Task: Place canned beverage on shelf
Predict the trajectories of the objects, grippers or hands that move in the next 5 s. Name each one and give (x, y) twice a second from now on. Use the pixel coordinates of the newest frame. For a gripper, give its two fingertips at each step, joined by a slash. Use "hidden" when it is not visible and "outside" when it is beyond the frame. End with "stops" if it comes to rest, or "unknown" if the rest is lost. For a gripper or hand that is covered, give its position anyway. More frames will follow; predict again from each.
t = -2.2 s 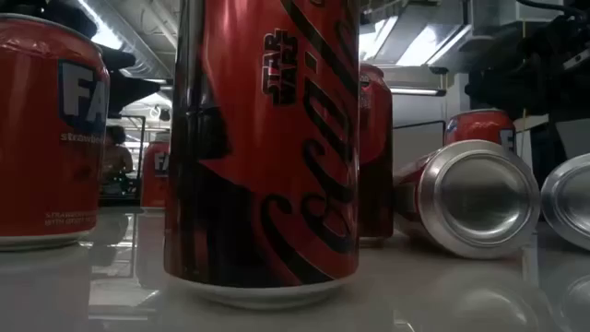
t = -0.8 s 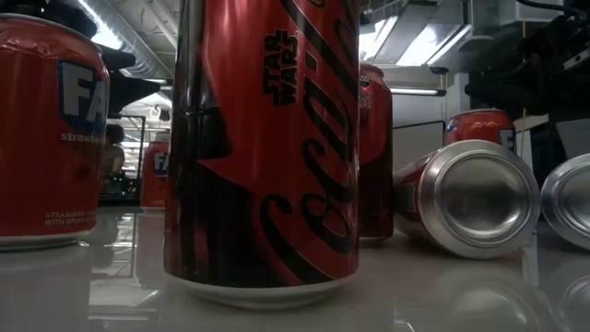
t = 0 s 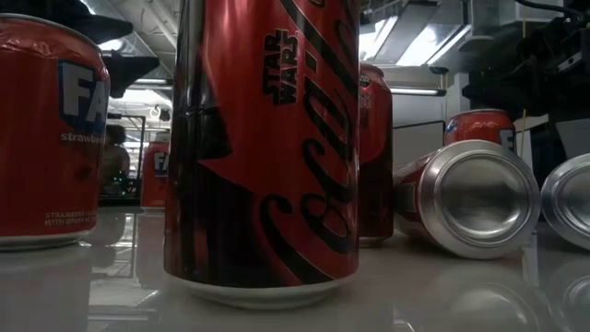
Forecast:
left gripper: (133, 27)/(159, 63) (139, 0)/(162, 41) (157, 0)/(177, 36) outside outside outside outside outside outside outside outside

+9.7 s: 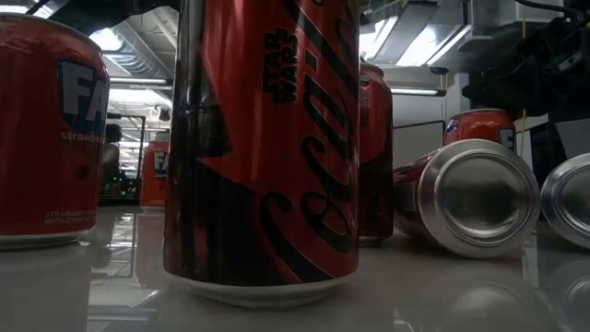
left gripper: outside outside outside outside outside outside outside (179, 118)/(221, 118) (163, 136)/(206, 138) (161, 153)/(197, 155) (163, 157)/(195, 157)

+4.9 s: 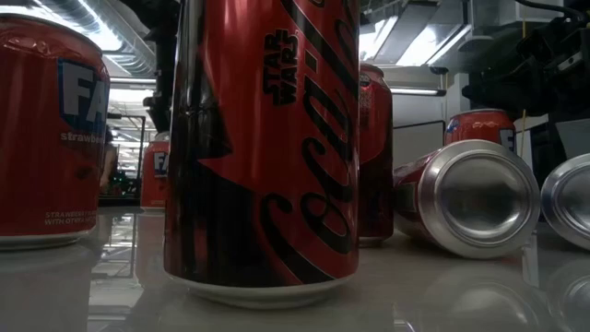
left gripper: (161, 159)/(194, 159) (171, 151)/(203, 151) (186, 133)/(217, 133) (201, 115)/(230, 115) (205, 111)/(234, 111) (209, 119)/(239, 119) (212, 130)/(242, 130) (210, 144)/(240, 144) (201, 155)/(239, 155) (193, 157)/(241, 157) (195, 153)/(244, 153)

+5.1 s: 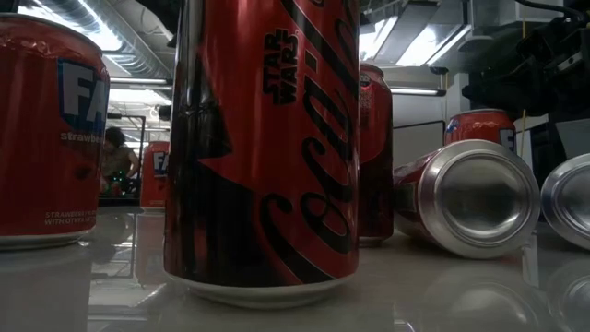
left gripper: (195, 152)/(245, 152) (217, 125)/(263, 125) outside outside outside outside outside outside outside outside (217, 54)/(244, 70)
right gripper: (462, 90)/(481, 74) (462, 90)/(481, 74) (462, 90)/(481, 74) (462, 90)/(481, 74) (462, 90)/(481, 74) (462, 90)/(481, 74) (462, 90)/(481, 74) (462, 90)/(481, 73) (444, 76)/(472, 55) (443, 59)/(470, 36) (464, 46)/(483, 26)

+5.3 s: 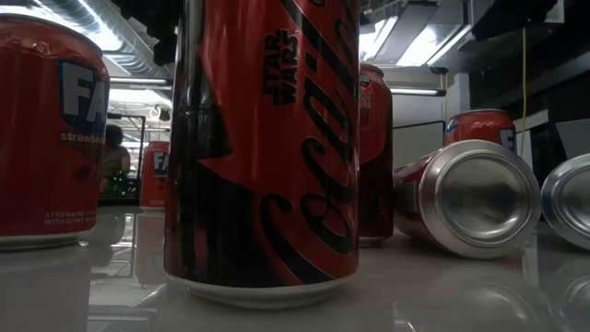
right gripper: (477, 40)/(498, 20) (479, 50)/(509, 35) (466, 90)/(509, 85) (463, 127)/(501, 125) (460, 142)/(499, 140) (459, 152)/(498, 150) (458, 153)/(498, 151) (457, 160)/(498, 159) (456, 170)/(498, 169) (455, 177)/(498, 177) (455, 177)/(498, 177)

